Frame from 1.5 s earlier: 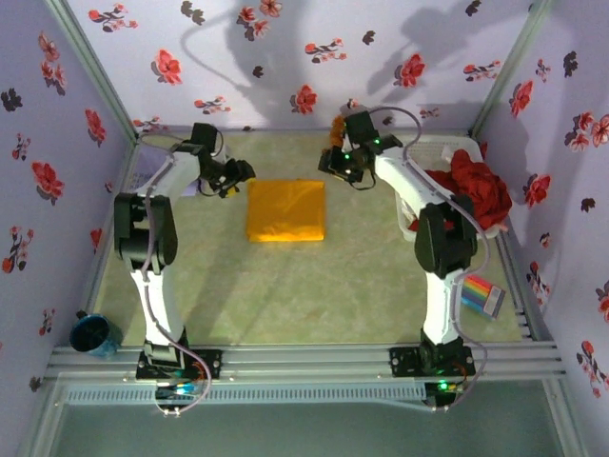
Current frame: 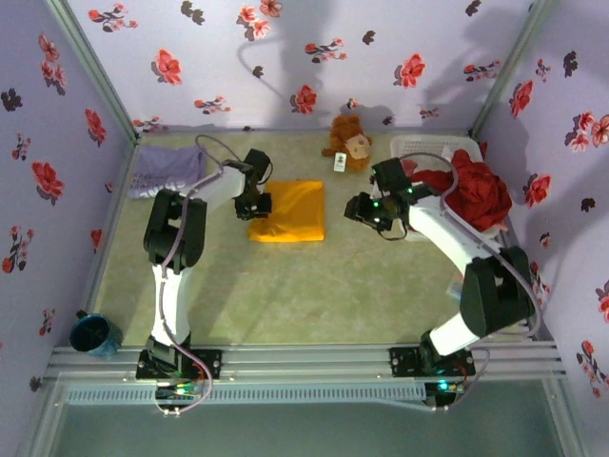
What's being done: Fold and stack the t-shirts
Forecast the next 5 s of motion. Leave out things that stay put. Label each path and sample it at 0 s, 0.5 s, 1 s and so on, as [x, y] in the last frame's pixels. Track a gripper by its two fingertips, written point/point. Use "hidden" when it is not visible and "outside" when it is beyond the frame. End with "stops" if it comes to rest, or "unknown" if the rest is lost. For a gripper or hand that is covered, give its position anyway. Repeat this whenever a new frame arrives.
folded orange t-shirt: [286, 209] [265, 204] [243, 198] [223, 182] [204, 163] [195, 156] [188, 151] [180, 151] [172, 153] [186, 153] [183, 155]
robot's left gripper: [260, 219]/[262, 219] [250, 218]/[250, 218] [214, 192]/[215, 192] [205, 158]/[206, 158] [185, 144]/[186, 144] [168, 142]/[169, 142] [169, 138]/[170, 137] [158, 134]/[158, 134] [149, 137]/[149, 137] [173, 133]/[174, 133] [156, 141]/[157, 141]
robot's right gripper: [349, 214]/[363, 220] [360, 220]/[374, 228] [358, 222]/[371, 230] [352, 211]/[366, 219] [352, 211]/[366, 218] [351, 213]/[365, 220] [350, 213]/[365, 221] [349, 214]/[364, 221] [348, 217]/[362, 224] stops

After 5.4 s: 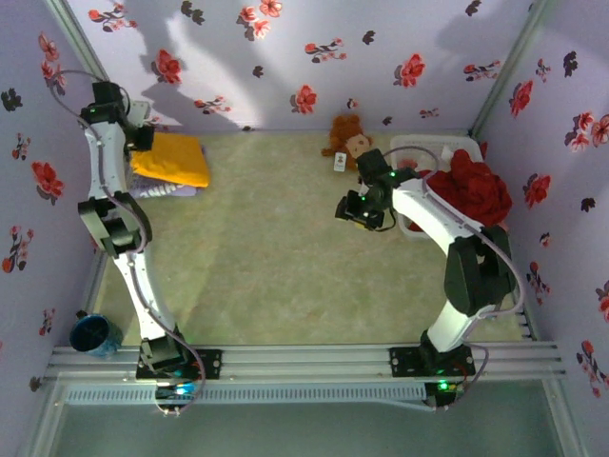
robot's left gripper: [145, 145]/[145, 145] [142, 151]/[143, 151] [138, 161]/[140, 162] [122, 164]/[145, 167] [134, 150]/[158, 148] [132, 157]/[150, 146] [136, 167]/[155, 156] [138, 150]/[165, 150] [148, 145]/[158, 144] [142, 146]/[142, 146] [137, 158]/[137, 158]

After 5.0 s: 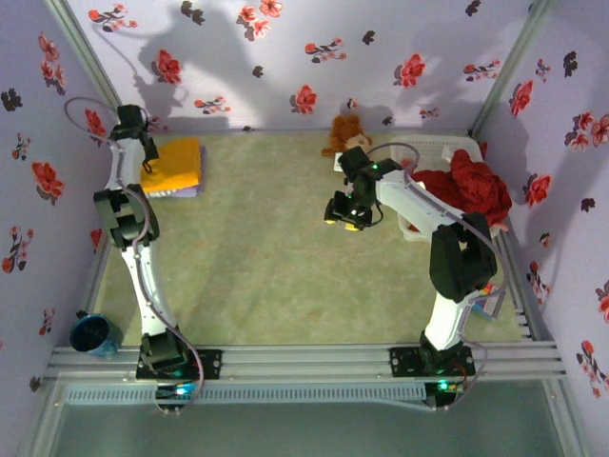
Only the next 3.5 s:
white laundry basket: [443, 188] [443, 188] [443, 188] [443, 188] [455, 186] [470, 179] [468, 173] [468, 173]
crumpled red t-shirt: [462, 193] [462, 193] [462, 193] [462, 193] [474, 192] [489, 185] [488, 179] [488, 179]
robot's left gripper: [137, 158]/[137, 158] [139, 165]/[140, 165] [136, 147]/[163, 145] [157, 148]/[196, 149] [170, 196]/[205, 196] [163, 207]/[198, 205] [167, 215]/[200, 212] [163, 213]/[196, 209]
robot's right gripper: [331, 221]/[346, 227] [334, 223]/[349, 229] [339, 211]/[356, 217] [366, 193]/[400, 199] [416, 217]/[451, 223] [423, 201]/[456, 210] [417, 193]/[450, 200] [416, 193]/[449, 199]

